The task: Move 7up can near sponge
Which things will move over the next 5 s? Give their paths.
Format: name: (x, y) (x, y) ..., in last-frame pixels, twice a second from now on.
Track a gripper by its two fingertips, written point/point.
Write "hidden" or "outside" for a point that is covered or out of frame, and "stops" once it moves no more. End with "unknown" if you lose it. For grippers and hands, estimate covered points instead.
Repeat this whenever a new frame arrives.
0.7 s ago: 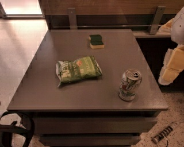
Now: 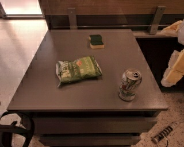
7up can: (130, 85) (130, 85) (130, 85) (130, 85) (130, 85) (130, 85) (130, 85) (130, 85) (130, 85) (129, 85) (135, 70)
robot gripper: (164, 83)/(161, 32) (159, 86)/(157, 38) (154, 88)/(154, 43) (148, 90)/(149, 48) (141, 93)/(141, 53) (139, 98)/(140, 58) (131, 95)/(133, 64) (122, 89)/(126, 69) (121, 87)/(125, 71) (121, 86)/(124, 71) (128, 69)/(131, 57)

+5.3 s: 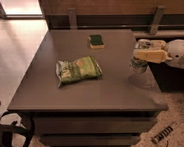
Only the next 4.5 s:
7up can: (141, 56) (141, 38) (138, 30) (135, 26) (128, 27) (120, 31) (116, 35) stops
robot gripper: (134, 53)/(137, 45) (134, 35)/(136, 28) (132, 26)/(134, 20) (128, 23)/(131, 17) (121, 24)/(123, 18) (113, 28)/(116, 23) (110, 31)/(112, 27) (109, 31)/(112, 28) stops

